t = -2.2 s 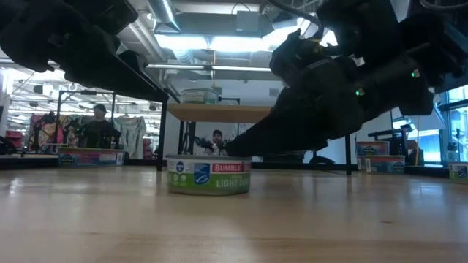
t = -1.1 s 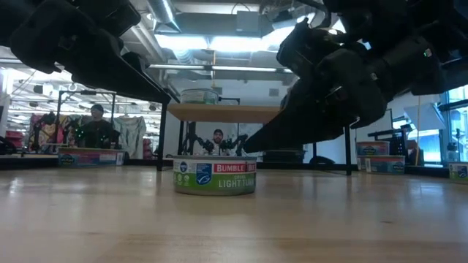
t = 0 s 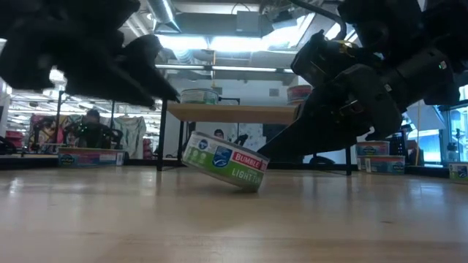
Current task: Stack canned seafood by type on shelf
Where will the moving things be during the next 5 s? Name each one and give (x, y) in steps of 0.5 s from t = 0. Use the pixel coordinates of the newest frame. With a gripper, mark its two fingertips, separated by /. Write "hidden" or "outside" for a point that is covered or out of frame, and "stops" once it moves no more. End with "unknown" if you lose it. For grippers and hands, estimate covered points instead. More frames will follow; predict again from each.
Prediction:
green tuna can: (225, 161) (225, 161) (227, 156) (225, 138) (215, 98) (199, 51) (194, 37) (194, 54) (196, 76) (197, 78) (198, 80)
robot's left gripper: (176, 99)/(154, 106) (209, 136)/(178, 169) (230, 132)/(205, 165) (226, 141)/(211, 158) (213, 90)/(205, 102) (198, 31)/(197, 37) (196, 30)/(198, 37) (192, 47)/(194, 53) (196, 71)/(197, 80) (198, 73)/(198, 81) (197, 76)/(199, 87)
robot's right gripper: (264, 165)/(264, 165) (264, 165)/(264, 165) (265, 167)/(265, 167) (264, 165)/(264, 165) (278, 159)/(278, 159) (277, 153)/(277, 154) (273, 163)/(273, 163) stops

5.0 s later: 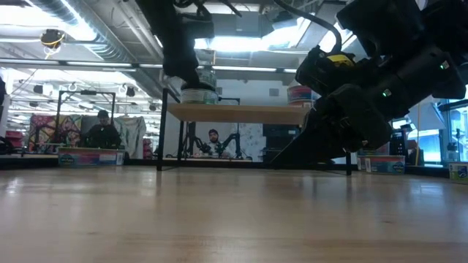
blue and pink salmon can: hidden hidden hidden hidden hidden hidden hidden hidden (40, 165) (136, 166) (204, 168)
robot's left gripper: (197, 76)/(199, 87) (196, 69)/(200, 76) (193, 70)/(198, 78) (195, 36)/(196, 39) (120, 46)/(102, 32) outside outside outside (31, 150)/(20, 150) (150, 161)/(146, 163) (223, 153)/(222, 154)

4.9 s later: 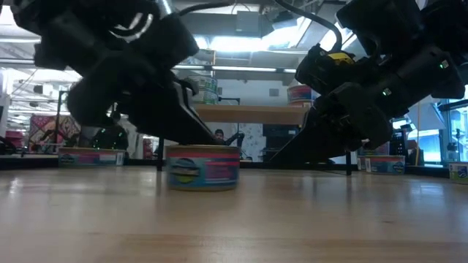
blue and pink salmon can: (203, 168) (212, 168) (222, 168) (221, 168) (221, 168) (223, 166) (225, 164) (225, 164) (226, 164) (227, 164) (228, 160)
robot's left gripper: (214, 153)/(213, 154) (244, 121)/(244, 122) (174, 96)/(166, 94) (158, 121)/(144, 124) (171, 113)/(159, 115) (175, 126)/(160, 130) (187, 137)/(165, 151) (207, 133)/(175, 169) (218, 149)/(187, 189) (228, 146)/(201, 185) (227, 151)/(205, 182)
robot's right gripper: (273, 165)/(273, 165) (277, 168)/(277, 168) (257, 104)/(257, 105) (232, 128)/(232, 128) (240, 152)/(240, 152) (249, 166)/(250, 166) stops

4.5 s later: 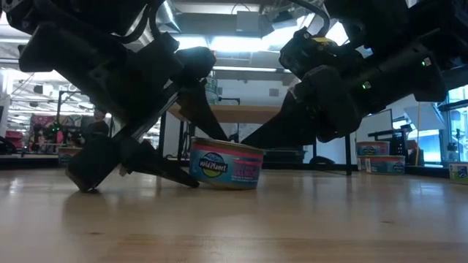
blue and pink salmon can: (227, 164) (228, 160) (230, 156) (235, 147) (243, 132) (266, 75) (285, 59) (300, 69) (307, 88) (309, 94) (309, 97)
robot's left gripper: (228, 146)/(201, 185) (227, 151)/(205, 182) (230, 142)/(211, 172) (228, 132)/(214, 159) (234, 119)/(226, 140) (258, 46)/(260, 62) (281, 38)/(285, 51) (298, 55)/(301, 67) (309, 84)/(311, 97) (308, 86)/(311, 99) (305, 83)/(316, 91)
robot's right gripper: (251, 167)/(251, 167) (250, 166)/(251, 165) (247, 160)/(247, 159) (235, 110)/(235, 110) (284, 95)/(284, 95) (336, 139)/(335, 139) (349, 172)/(348, 172) (343, 181)/(343, 181) (341, 179)/(341, 178) stops

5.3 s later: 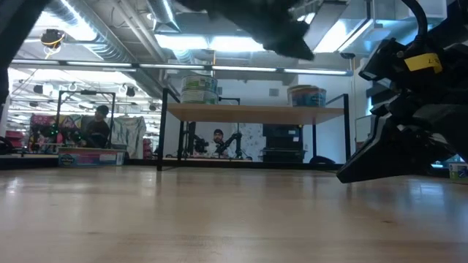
robot's left gripper: (299, 53)/(311, 57) (238, 37)/(245, 36) (178, 76)/(179, 68) (161, 92)/(157, 83) stops
robot's right gripper: (341, 179)/(341, 178) (341, 179)/(341, 178) (308, 142)/(308, 142) (282, 78)/(282, 77) (285, 88)/(285, 88) (296, 95)/(296, 94) (311, 71)/(311, 70) outside outside outside outside

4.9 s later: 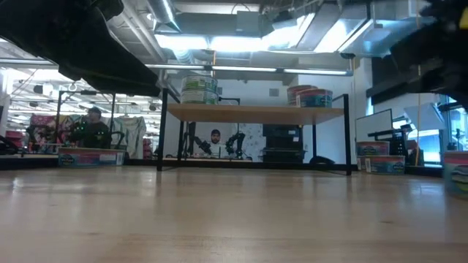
blue and pink salmon can: (464, 175) (399, 175) (325, 172) (316, 172) (308, 172) (305, 172) (305, 172) (305, 172) (314, 169) (319, 168) (319, 168)
robot's left gripper: (160, 92)/(156, 81) (160, 92)/(156, 81) (160, 92)/(156, 81) (160, 92)/(156, 81) (171, 95)/(171, 92) (177, 98)/(182, 93) (185, 87)/(188, 80) (211, 73)/(213, 71) (245, 85)/(246, 95) (271, 108)/(262, 139) (292, 137)/(271, 179)
robot's right gripper: outside (389, 152)/(388, 152) (319, 155)/(318, 155) (303, 119)/(302, 119) (324, 111)/(323, 112) (323, 130)/(323, 131) (319, 149)/(318, 149) (324, 161)/(323, 161) (338, 159)/(337, 159) stops

